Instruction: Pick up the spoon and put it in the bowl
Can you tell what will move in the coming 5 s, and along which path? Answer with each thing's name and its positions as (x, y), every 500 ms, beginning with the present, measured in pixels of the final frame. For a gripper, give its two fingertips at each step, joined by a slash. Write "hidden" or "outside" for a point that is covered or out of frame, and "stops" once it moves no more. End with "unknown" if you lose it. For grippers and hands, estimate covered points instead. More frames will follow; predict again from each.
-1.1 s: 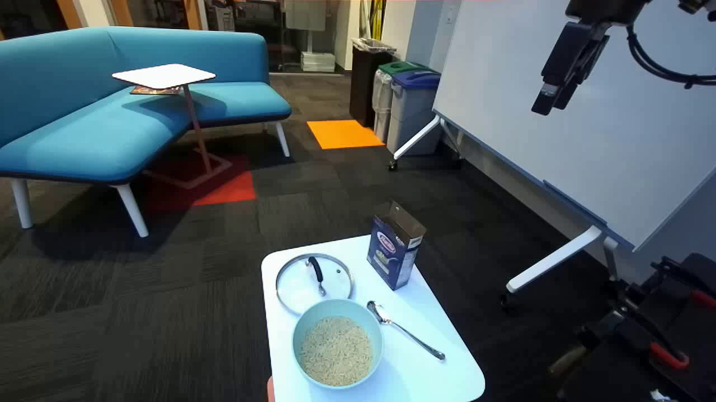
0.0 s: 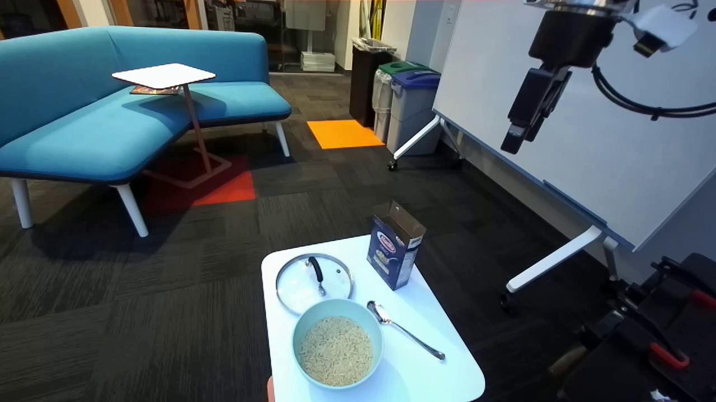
metal spoon: (404, 331) (404, 331) (404, 331) (404, 331) (404, 331) (404, 331) (404, 331) (404, 331) (401, 330) (403, 322) (411, 302)
gripper: (524, 138)/(509, 149) (481, 194)/(459, 211) (479, 209)/(457, 229) (474, 246)/(451, 271) (464, 288)/(440, 314) (453, 317)/(427, 346) (434, 325)/(407, 353) (425, 331)/(402, 354) (417, 339)/(410, 345) (415, 334)/(412, 337) (427, 315)/(424, 318)

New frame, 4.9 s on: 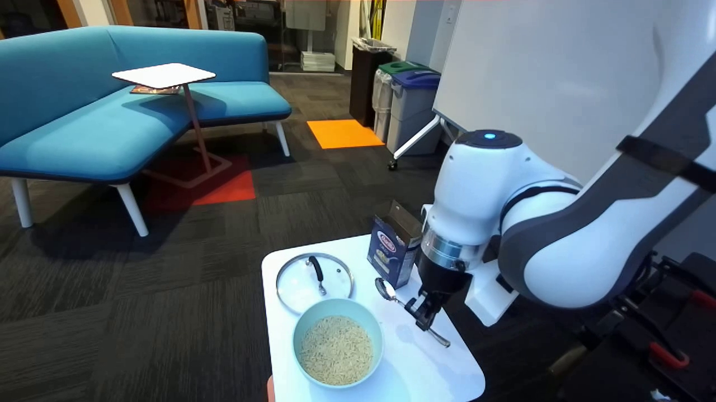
metal spoon: (409, 310) (413, 282) (399, 275) (387, 287) (382, 310) (378, 313) (366, 322) (357, 337) (352, 337) stops
gripper: (424, 321)/(421, 325) (431, 289)/(428, 293) (417, 278)/(416, 283) (409, 286)/(409, 292) (402, 305)/(403, 311) (400, 303)/(402, 309) (387, 309)/(389, 314) (378, 325)/(381, 331) (372, 322)/(374, 328) (361, 305)/(374, 338) (352, 284)/(371, 333)

